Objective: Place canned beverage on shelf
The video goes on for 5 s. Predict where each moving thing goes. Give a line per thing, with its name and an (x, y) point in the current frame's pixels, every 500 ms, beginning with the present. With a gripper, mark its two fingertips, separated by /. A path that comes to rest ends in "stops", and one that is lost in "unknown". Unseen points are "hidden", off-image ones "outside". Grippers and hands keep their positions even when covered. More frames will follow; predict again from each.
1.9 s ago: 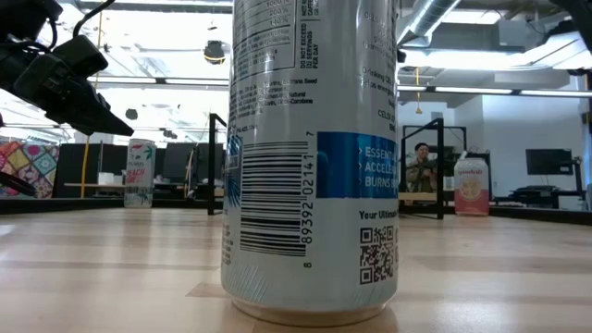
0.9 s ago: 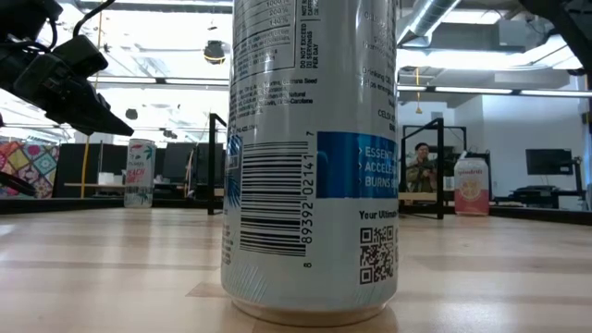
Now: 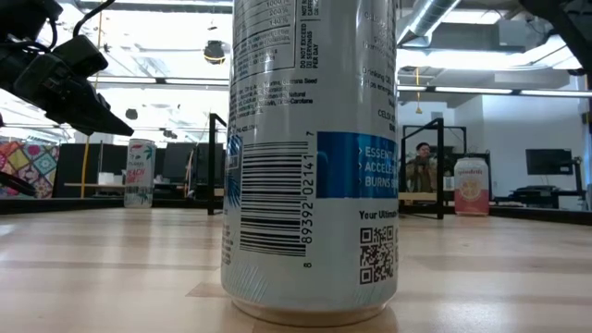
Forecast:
robot's right gripper: (344, 124)/(359, 128) (349, 129)/(361, 132) (344, 128)/(355, 132) (342, 127)/(353, 132) (343, 128)/(354, 132) (342, 128)/(352, 132) (342, 128)/(353, 132) (343, 128)/(354, 133) (340, 133)/(351, 137) (341, 133)/(354, 137) (340, 132)/(356, 138)

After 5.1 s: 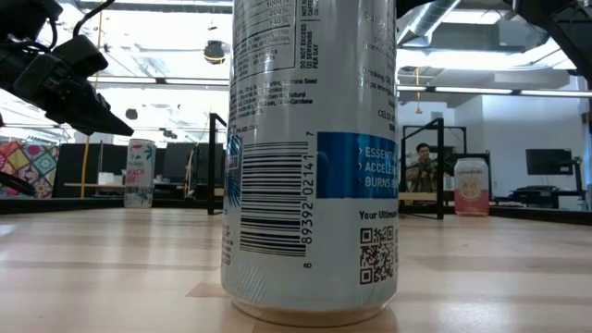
robot's right gripper: (339, 132)/(356, 139) (339, 114)/(356, 121) (352, 38)/(359, 66) outside/(406, 10) outside/(376, 23) outside outside outside outside/(339, 19) (290, 64)/(307, 87) (276, 98)/(299, 119)

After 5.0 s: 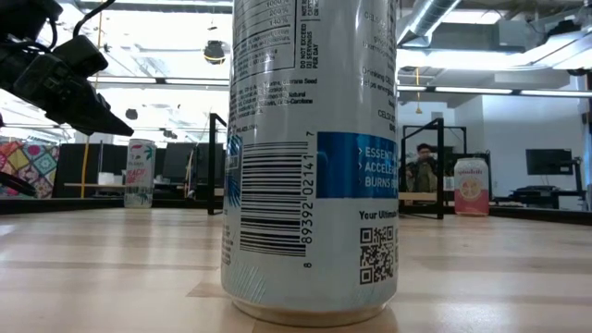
white slim beverage can with tropical print: hidden hidden hidden (400, 90) (428, 16) (417, 24) (399, 78) (392, 127) hidden hidden (384, 149)
robot's right gripper: (276, 98)/(299, 119) (284, 113)/(305, 129) (323, 98)/(335, 109) (379, 62)/(384, 75) outside outside (392, 44)/(387, 56) (380, 113)/(378, 118) (366, 125)/(367, 132) (367, 124)/(370, 133) (371, 126)/(375, 135)

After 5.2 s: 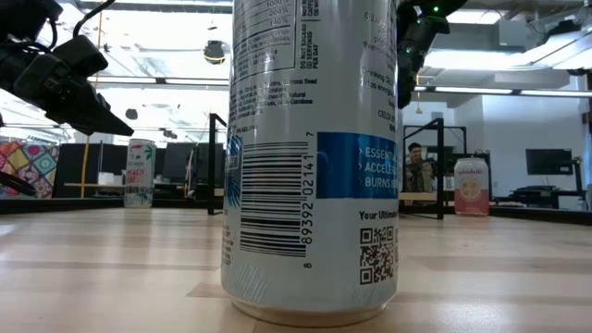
robot's right gripper: (371, 127)/(376, 136) (370, 115)/(376, 126) (358, 73)/(374, 91) (362, 79)/(390, 95) (373, 94)/(404, 102) (365, 126)/(396, 128) (372, 137)/(400, 137) (384, 137)/(402, 136) (375, 133)/(379, 137) (373, 132)/(373, 137) (371, 131)/(372, 137)

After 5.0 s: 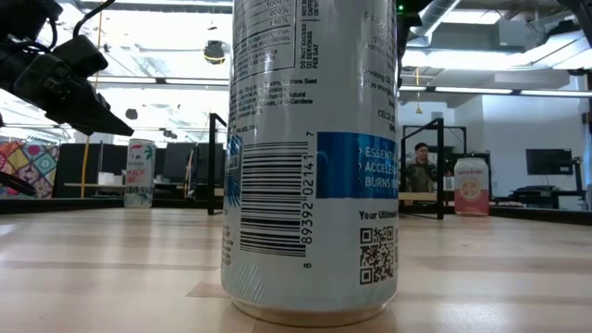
white slim beverage can with tropical print: (384, 149) (384, 147) (385, 145) (385, 139) (386, 133) (387, 128) (386, 138) (386, 149) (390, 149) (395, 150) (395, 150)
robot's right gripper: (371, 131)/(372, 137) (374, 132)/(376, 136) (376, 134)/(378, 135) (375, 134)/(376, 135) (367, 132)/(369, 133) (383, 118)/(380, 124) (385, 95)/(383, 102) (385, 136)/(377, 140) (391, 131)/(384, 136) (389, 131)/(382, 135) (374, 107)/(370, 111)

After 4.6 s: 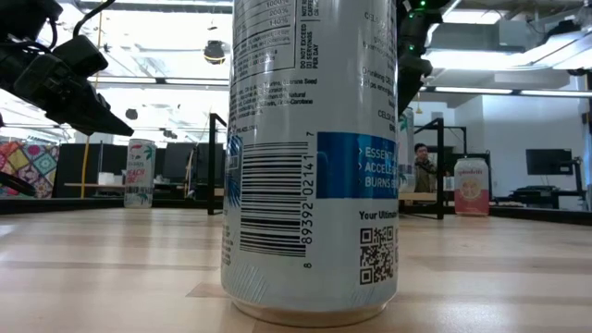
robot's right gripper: (389, 130)/(381, 134) (366, 95)/(371, 104) (386, 102)/(408, 109) (385, 118)/(408, 122) (391, 136)/(414, 137) (389, 137)/(405, 138) (400, 135)/(401, 136) (394, 135)/(392, 139) (389, 135)/(385, 138) stops

